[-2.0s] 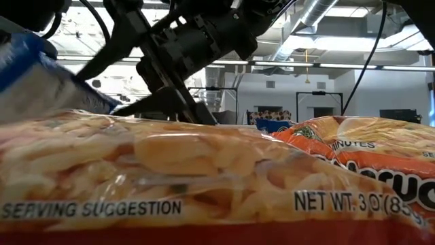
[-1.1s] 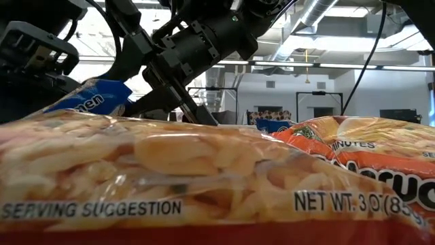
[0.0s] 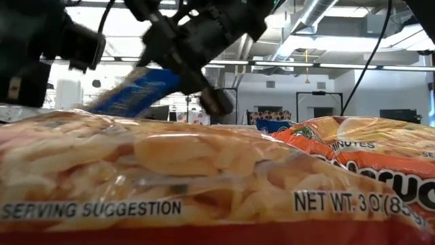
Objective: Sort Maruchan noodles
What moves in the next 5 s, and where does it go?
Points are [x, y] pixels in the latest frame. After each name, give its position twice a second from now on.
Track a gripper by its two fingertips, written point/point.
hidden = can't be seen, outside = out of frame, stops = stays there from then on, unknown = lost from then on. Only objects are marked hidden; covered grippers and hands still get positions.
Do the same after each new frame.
blue soy sauce ramen packet: [129, 99] [172, 69] [211, 56] [235, 77] [234, 98] [233, 112] [235, 123] [237, 132] stops
robot's left gripper: [11, 70]/[16, 42] [106, 7]/outside [133, 18]/[133, 2] [138, 29]/[139, 15] [139, 34]/[141, 21] [140, 38]/[142, 26] [140, 38]/[142, 26] [140, 38]/[142, 26] [138, 44]/[141, 33] [138, 50]/[142, 36] [142, 36]/[142, 16]
robot's right gripper: [124, 87]/[137, 103] [166, 35]/[173, 48] [221, 34]/[224, 41] [239, 64]/[241, 67] [238, 90]/[239, 93] [232, 106]/[234, 109] [234, 115]/[236, 116] [240, 121]/[244, 121] [235, 96]/[240, 96] [232, 52]/[236, 56] [251, 17]/[255, 31]

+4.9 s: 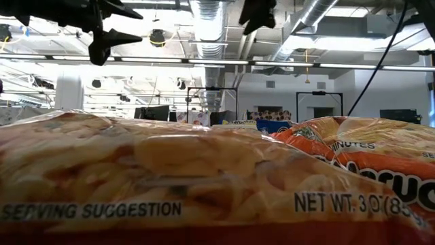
orange chicken ramen packet: [381, 170] [381, 170] [381, 170] [381, 170] [381, 170] [381, 170] [381, 170] [381, 170] [379, 162] [363, 148] [338, 133]
red ramen packet: [170, 194] [170, 194] [170, 194] [170, 194] [170, 194] [170, 194] [170, 194] [170, 194] [169, 194] [161, 191] [149, 188]
robot's left gripper: [142, 38]/[143, 19] [140, 35]/[138, 14] [134, 41]/[132, 20] [131, 50]/[130, 28] [131, 50]/[131, 29] [132, 52]/[134, 32] [132, 53]/[134, 32] [129, 57]/[131, 37] [123, 61]/[126, 40] [121, 65]/[124, 44] [118, 61]/[120, 39]
robot's right gripper: [241, 24]/[245, 35] outside outside/[364, 1] outside [417, 24]/[404, 48] [365, 39]/[352, 62] [425, 76]/[387, 112] [416, 112]/[383, 148] outside/[418, 205] [432, 198]/[432, 199] [370, 106]/[370, 106]

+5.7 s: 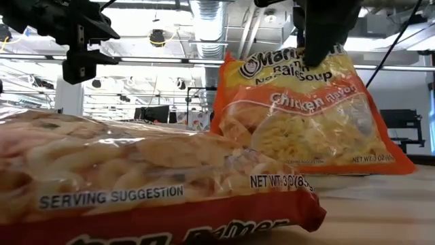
orange chicken ramen packet: [304, 112] [252, 79] [192, 34] [181, 27] [180, 30] [187, 35] [191, 38] [194, 41] [197, 43] [184, 67] [169, 96]
robot's left gripper: [118, 61]/[120, 39] [124, 45]/[122, 19] [131, 36]/[123, 8] [143, 38]/[133, 12] [157, 45]/[148, 20] [173, 46]/[163, 19] [182, 47]/[173, 21] [183, 31]/[181, 25] [185, 36]/[185, 35] [179, 64]/[179, 64] [156, 97]/[156, 97]
robot's right gripper: [313, 68]/[313, 68] [273, 42]/[273, 42] [217, 5]/[217, 5] outside [199, 6]/[199, 6] [202, 11]/[202, 11] [201, 12]/[201, 12] [201, 12]/[202, 15] outside/[215, 10] outside outside/[258, 7]

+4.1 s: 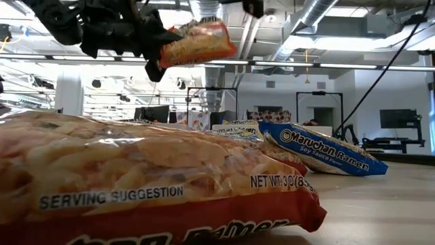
orange chicken ramen packet: [197, 44] [181, 73] [165, 102] [169, 116] [173, 124] stops
robot's left gripper: [186, 41]/[186, 41] [175, 69]/[175, 69] [155, 100]/[155, 100] [165, 115]/[165, 115] [167, 127]/[168, 125] [163, 134]/[168, 129] [164, 131]/[169, 124] [159, 130]/[164, 122] [163, 116]/[167, 109] [163, 110]/[167, 103] [181, 63]/[181, 53]
robot's right gripper: outside/[221, 4] outside outside/[258, 9] [257, 3]/[260, 13] stops

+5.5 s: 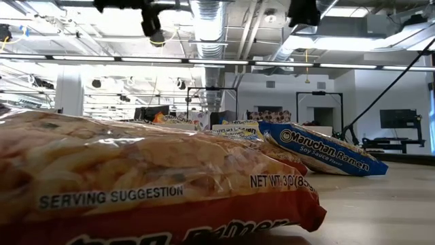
blue soy sauce ramen packet: [321, 150] [321, 150] [321, 150] [321, 150] [321, 150] [321, 150] [321, 150] [325, 148] [325, 144] [318, 138] [290, 114]
robot's left gripper: [174, 3]/outside outside outside outside [135, 4]/outside [138, 12]/outside [138, 13]/outside [138, 14]/outside [138, 14]/outside [138, 14]/outside [139, 17]/[140, 2]
robot's right gripper: [289, 17]/[291, 28] [312, 33]/[314, 47] [291, 52]/[293, 70] [288, 83]/[287, 99] [294, 83]/[288, 100] [303, 99]/[295, 119] [301, 115]/[291, 134] [303, 139]/[295, 157] [308, 156]/[305, 165] [306, 141]/[306, 141] [292, 99]/[292, 99]

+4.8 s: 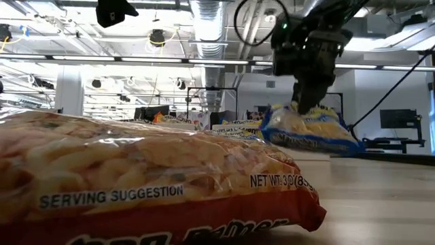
blue soy sauce ramen packet: [309, 130] [262, 89] [235, 92] [237, 108] [240, 124] [241, 127] [241, 125] [241, 126] [242, 127] stops
robot's left gripper: [138, 14]/outside [140, 23]/[142, 11] [140, 27]/[144, 17] stops
robot's right gripper: [300, 114]/[300, 114] [265, 78]/[265, 78] [237, 82]/[237, 82] [241, 109]/[241, 109] [244, 132]/[244, 132] [242, 122]/[241, 121] [243, 123]/[242, 120] [247, 114]/[245, 111] [224, 110]/[223, 110] [214, 120]/[214, 119] [221, 134]/[221, 132]

